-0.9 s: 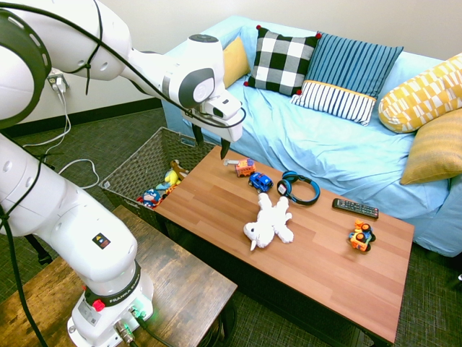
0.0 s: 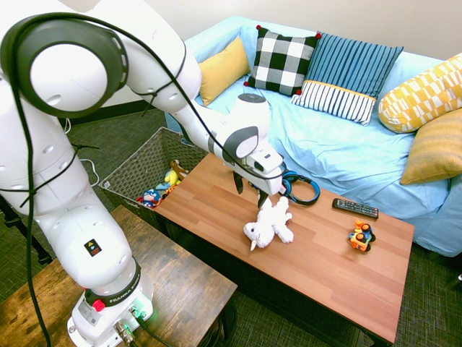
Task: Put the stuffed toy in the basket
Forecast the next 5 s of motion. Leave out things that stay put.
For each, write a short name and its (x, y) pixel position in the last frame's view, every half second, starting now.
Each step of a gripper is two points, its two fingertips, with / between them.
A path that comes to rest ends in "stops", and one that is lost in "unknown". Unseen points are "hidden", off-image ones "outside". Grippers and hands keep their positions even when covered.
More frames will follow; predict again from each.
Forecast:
white stuffed unicorn: (269, 223) (269, 223) (269, 223) (268, 223) (267, 222) (266, 217) (251, 168) (224, 129) (180, 116) (163, 127) (160, 133)
gripper: (260, 203)/(242, 191) (267, 218)/(251, 205) (269, 227)/(255, 213) (271, 234)/(257, 220) (268, 234)/(257, 223) (264, 225)/(259, 220) (251, 177)/(249, 176) (225, 132)/(222, 131) (181, 123)/(178, 122) (161, 134)/(158, 133) (160, 138)/(156, 137)

